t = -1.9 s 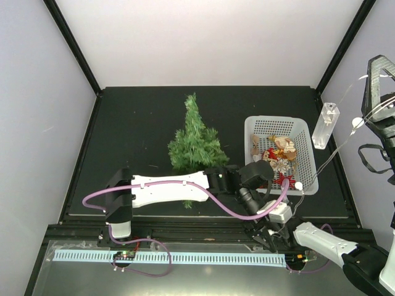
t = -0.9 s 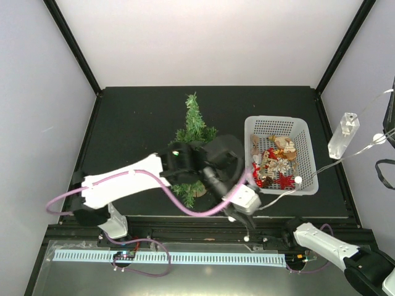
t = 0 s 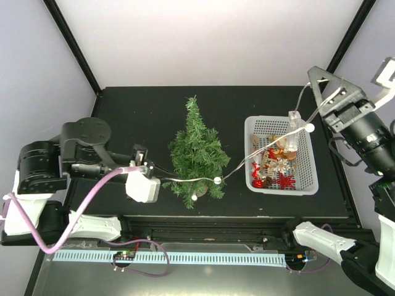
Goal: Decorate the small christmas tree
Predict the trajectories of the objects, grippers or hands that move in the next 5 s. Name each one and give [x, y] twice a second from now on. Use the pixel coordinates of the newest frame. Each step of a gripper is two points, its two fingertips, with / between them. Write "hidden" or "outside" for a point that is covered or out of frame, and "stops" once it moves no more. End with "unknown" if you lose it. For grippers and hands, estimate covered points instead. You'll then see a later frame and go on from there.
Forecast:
white string lights with battery box: [262, 148] [238, 122] [209, 77] [213, 73] [211, 94] [211, 103] [210, 111] [211, 120] [211, 127] [208, 130] [205, 134]
robot's left gripper: [178, 177]/[178, 177] [157, 126]/[157, 126] [125, 70]/[125, 70] [135, 64]/[135, 64] [149, 84]/[149, 84] [153, 85]/[153, 85] [156, 88]/[156, 88] [161, 95]/[161, 96] [174, 101]/[174, 101] [175, 112]/[175, 112] [168, 119]/[168, 119]
robot's right gripper: [311, 69]/[311, 69] [286, 48]/[286, 48] [264, 18]/[264, 18] [273, 19]/[273, 19] [279, 49]/[279, 49] [286, 70]/[286, 70] [277, 93]/[277, 93] [282, 105]/[282, 105] [280, 118]/[280, 118] [280, 121]/[280, 121] [265, 127]/[265, 127]

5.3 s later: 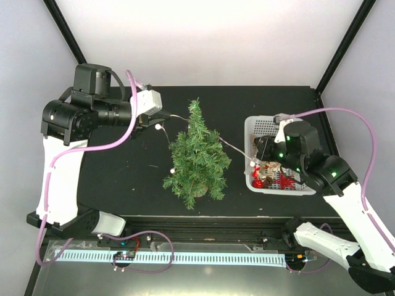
white string lights with battery box: [202, 136] [198, 138] [197, 138] [196, 138] [196, 135] [193, 131] [188, 126] [185, 124] [181, 124] [181, 126] [180, 129]
robot's left gripper: [170, 117]/[170, 117] [171, 116]/[171, 116] [170, 113]/[170, 113] [168, 112]/[168, 112] [161, 107]/[161, 107] [148, 95]/[148, 95] [134, 88]/[134, 88] [128, 85]/[128, 85] [122, 86]/[122, 86] [124, 93]/[124, 93] [125, 96]/[125, 96]
robot's right gripper: [255, 140]/[255, 140] [239, 154]/[239, 154] [233, 155]/[233, 155] [232, 158]/[232, 158] [241, 151]/[241, 151] [242, 148]/[242, 148] [238, 143]/[238, 143] [236, 146]/[236, 146] [231, 154]/[231, 154] [229, 159]/[231, 159] [227, 160]/[232, 160]

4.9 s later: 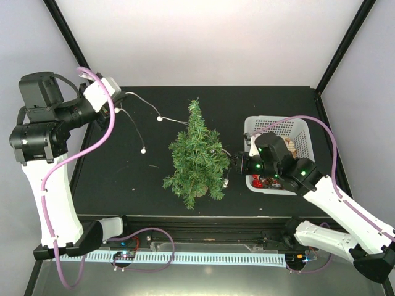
white string lights with battery box: [180, 128] [180, 131] [182, 138] [183, 148] [186, 152] [189, 158] [196, 163] [202, 163] [206, 162] [209, 162] [210, 161]
robot's left gripper: [125, 95]/[125, 95] [125, 100]/[125, 100] [129, 116]/[129, 116] [134, 138]/[134, 138] [147, 144]/[147, 144] [154, 166]/[154, 166] [173, 177]/[173, 177] [209, 179]/[209, 179] [225, 173]/[225, 173] [233, 168]/[233, 168] [233, 168]/[233, 168]
robot's right gripper: [227, 160]/[232, 161] [234, 156]/[240, 156] [229, 140]/[237, 138] [231, 135]/[239, 133] [233, 134]/[241, 133] [237, 138]/[245, 136] [236, 139]/[244, 138] [247, 144]/[254, 143] [244, 166]/[251, 164] [222, 182]/[230, 177] [220, 184]/[226, 178]

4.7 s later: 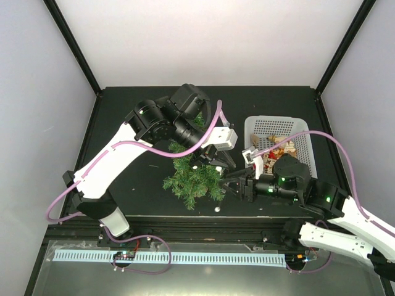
white string lights with battery box: [209, 162] [210, 161] [210, 161] [211, 161] [213, 160] [215, 160] [217, 158] [218, 156] [216, 154] [213, 151] [209, 149]
robot's left gripper: [233, 168]/[233, 168] [233, 168]/[233, 168] [233, 168]/[233, 168] [233, 168]/[233, 168] [234, 165]/[232, 168] [235, 151]/[230, 175] [225, 136]/[224, 166] [218, 131]/[216, 165] [209, 128]/[204, 167] [165, 75]/[180, 107] [165, 81]/[169, 94]
robot's right gripper: [219, 184]/[226, 178] [219, 184]/[225, 178] [212, 190]/[220, 184] [219, 187]/[222, 186] [244, 176]/[244, 176] [246, 165]/[246, 165] [258, 157]/[258, 157] [255, 146]/[255, 146] [260, 134]/[260, 134] [245, 110]/[245, 110] [226, 102]/[226, 102]

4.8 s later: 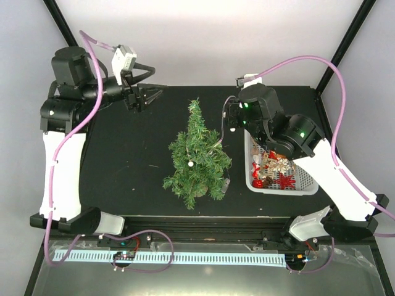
white string lights with battery box: [210, 149] [207, 148] [205, 147] [205, 147] [204, 146] [204, 146] [204, 146] [202, 145] [198, 146] [196, 151] [196, 154]
robot's left gripper: [154, 71]/[166, 88] [173, 87]/[174, 96] [190, 101]/[189, 112] [200, 106]/[197, 117] [201, 102]/[199, 108] [200, 104]/[200, 104] [198, 97]/[198, 97] [194, 93]/[194, 93] [174, 100]/[174, 100] [165, 135]/[165, 135] [164, 154]/[164, 154]
robot's right gripper: [232, 102]/[232, 102] [213, 97]/[213, 97] [199, 96]/[199, 96] [197, 94]/[197, 94] [194, 95]/[194, 95] [194, 95]/[194, 95] [196, 100]/[199, 100] [209, 100]/[218, 99] [219, 106]/[228, 105] [223, 112]/[232, 112] [224, 117]/[233, 116]

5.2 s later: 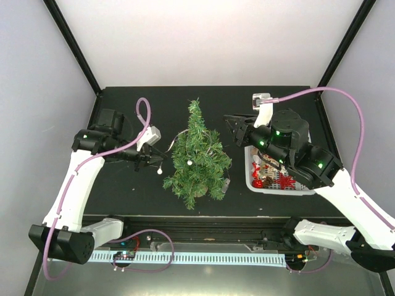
robot's left gripper: [167, 158]/[167, 158] [174, 169]/[174, 169] [173, 159]/[177, 171] [160, 142]/[170, 163] [121, 121]/[140, 135] [118, 124]/[135, 137] [129, 140]/[145, 152] [140, 119]/[155, 128] [149, 114]/[164, 121] [155, 112]/[169, 120] [155, 112]/[169, 120]
robot's right gripper: [224, 118]/[233, 116] [225, 120]/[234, 119] [228, 122]/[237, 121] [237, 123]/[247, 122] [252, 140]/[263, 141] [266, 169]/[280, 172] [273, 169]/[286, 174] [278, 152]/[287, 159] [268, 164]/[277, 170] [272, 182]/[284, 188] [278, 182]/[289, 189]

